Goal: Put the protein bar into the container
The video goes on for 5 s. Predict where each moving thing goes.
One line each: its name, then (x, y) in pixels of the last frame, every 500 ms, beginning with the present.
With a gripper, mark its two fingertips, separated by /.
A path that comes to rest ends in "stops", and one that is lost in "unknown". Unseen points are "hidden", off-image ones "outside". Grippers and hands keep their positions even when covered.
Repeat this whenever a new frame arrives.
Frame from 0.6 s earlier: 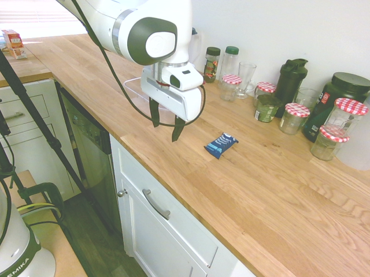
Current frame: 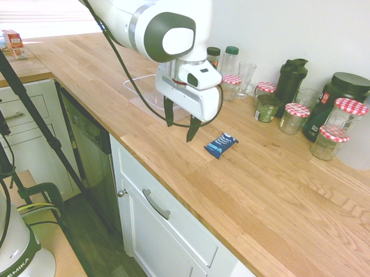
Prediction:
blue protein bar: (221, 145) (221, 145) (221, 145) (221, 145) (221, 145) (222, 146) (224, 147) (223, 143) (217, 119) (196, 102) (176, 84)
gripper: (191, 139)/(173, 125) (219, 133)/(199, 121) (232, 144)/(213, 132) (236, 150)/(216, 139) (235, 151)/(215, 140) (237, 152)/(217, 140) (232, 149)/(221, 143) (230, 148)/(223, 144) (223, 119)/(215, 116) (197, 92)/(189, 90) (180, 81)/(173, 79)

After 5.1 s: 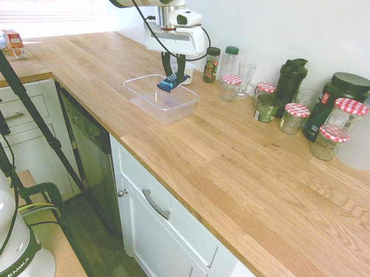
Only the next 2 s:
blue protein bar: (173, 82) (173, 87) (174, 92) (175, 97) (175, 102)
gripper: (179, 81)/(173, 80) (179, 87)/(173, 85) (180, 91)/(174, 90) (181, 96)/(175, 95) (183, 96)/(177, 95)

